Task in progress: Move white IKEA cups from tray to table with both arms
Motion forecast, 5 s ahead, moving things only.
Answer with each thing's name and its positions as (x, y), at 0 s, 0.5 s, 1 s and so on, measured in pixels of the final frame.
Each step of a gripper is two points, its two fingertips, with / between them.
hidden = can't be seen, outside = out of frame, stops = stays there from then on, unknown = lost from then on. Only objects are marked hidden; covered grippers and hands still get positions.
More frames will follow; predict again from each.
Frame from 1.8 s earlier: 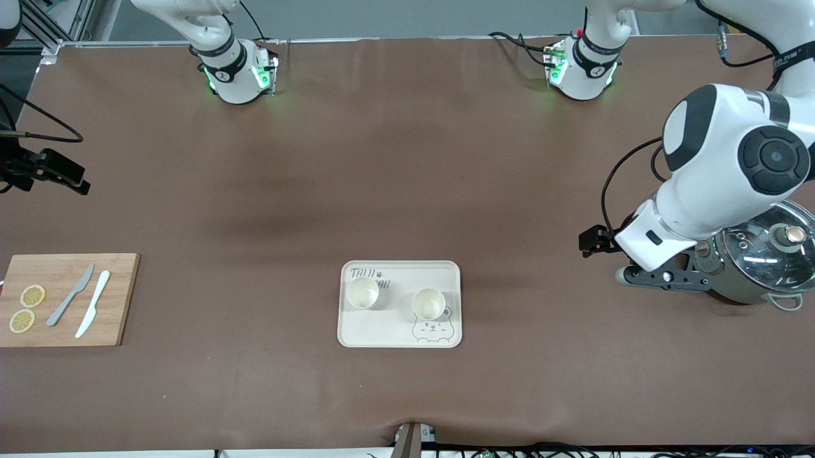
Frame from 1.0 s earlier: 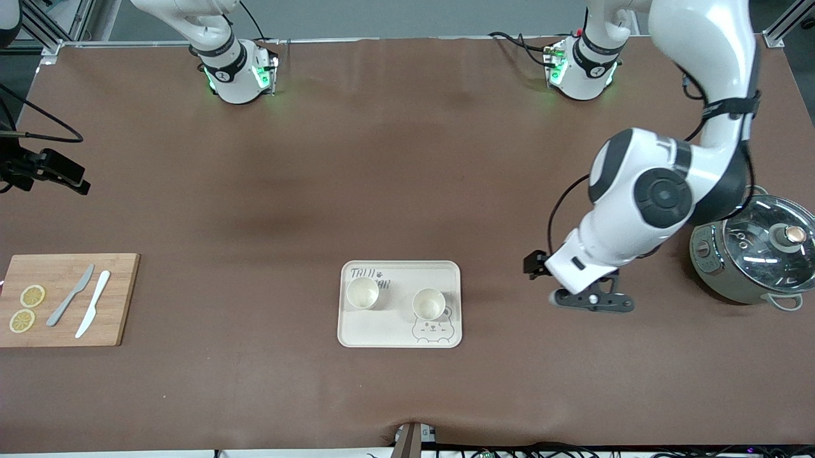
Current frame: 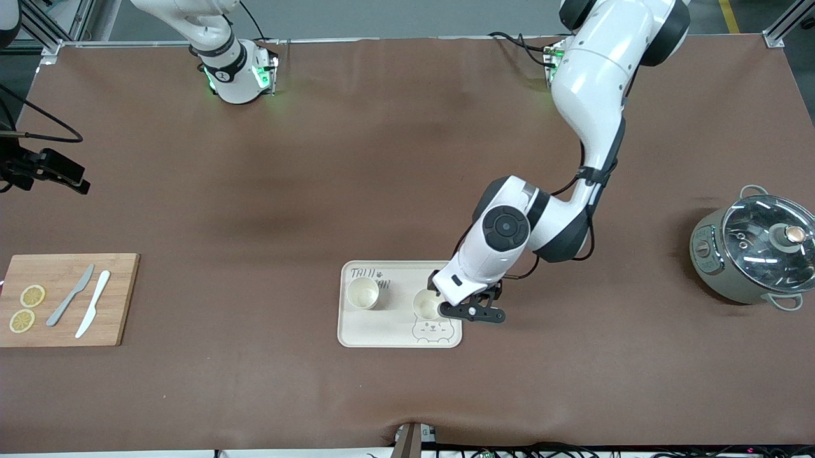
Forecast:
white cup: (363, 293) (363, 293) (363, 293) (363, 293) (363, 293) (363, 293) (363, 293) (363, 293) (366, 293) (349, 301) (302, 317)
white cup: (429, 304) (429, 304) (429, 304) (429, 304) (429, 304) (430, 304) (468, 311) (531, 310) (602, 257) (600, 233) (587, 232)
robot's left gripper: (438, 293)/(476, 298) (434, 307)/(471, 313) (434, 316)/(470, 322) (430, 314)/(466, 320) (425, 307)/(461, 313) (434, 308)/(451, 311) (464, 324)/(466, 324) (540, 316)/(542, 316) (618, 259)/(619, 259) (607, 230)/(608, 230) (596, 239)/(597, 239)
robot's right gripper: (34, 186)/(86, 190) (67, 201)/(115, 202) (132, 240)/(174, 239) (198, 262)/(237, 266) (276, 277)/(311, 285) (313, 286)/(346, 294) (322, 289)/(354, 297) (332, 290)/(360, 296) (354, 291)/(357, 292) (350, 296)/(351, 296) (292, 318)/(293, 319)

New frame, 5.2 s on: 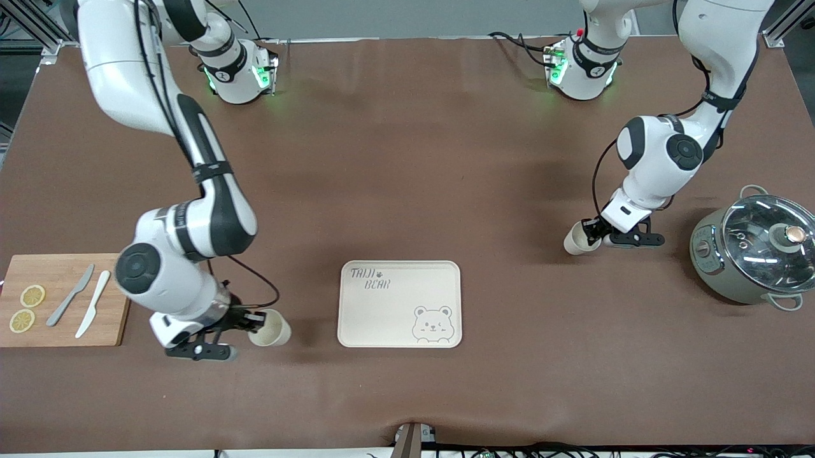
white cup: (269, 328) (216, 329) (182, 324) (186, 315) stops
robot's left gripper: (590, 243)/(592, 244) (583, 246)/(591, 246) (597, 224)/(631, 225) (624, 224)/(667, 225) (605, 192)/(656, 194) (678, 151)/(735, 158) (673, 158)/(728, 166) (691, 174)/(745, 178) (701, 174)/(755, 178) (715, 171)/(770, 173) (727, 166)/(784, 169)
robot's right gripper: (256, 329)/(257, 329) (197, 334)/(198, 333) (164, 329)/(165, 329) (169, 319)/(170, 319) (166, 318)/(178, 315) (142, 325)/(178, 317) (99, 314)/(140, 306) (72, 286)/(115, 285) (46, 239)/(89, 247) (22, 195)/(69, 203) (31, 171)/(77, 179)

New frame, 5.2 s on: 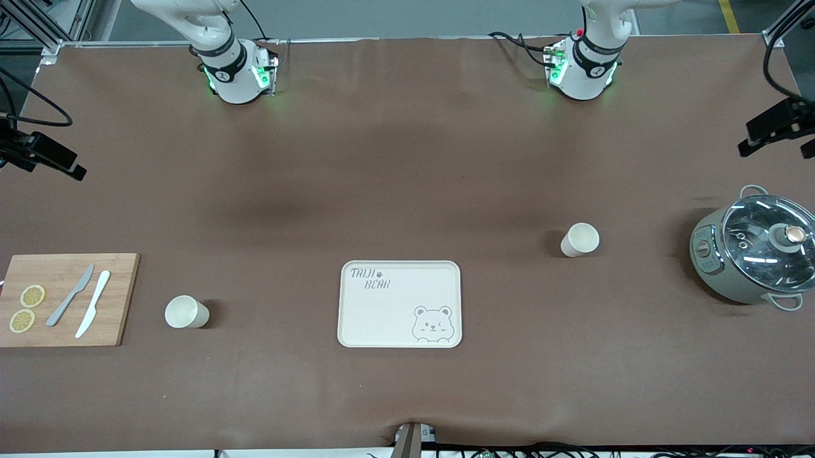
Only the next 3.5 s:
robot's left gripper: (741, 153)/(799, 155) (741, 102)/(801, 103) (707, 145)/(763, 147) (665, 172)/(719, 178) (648, 176)/(701, 183) (630, 192)/(681, 199) (615, 199)/(665, 208) (651, 193)/(706, 201)
robot's right gripper: (36, 168)/(82, 176) (16, 160)/(68, 168) (14, 175)/(68, 183) (12, 175)/(66, 183) (17, 184)/(71, 192) stops

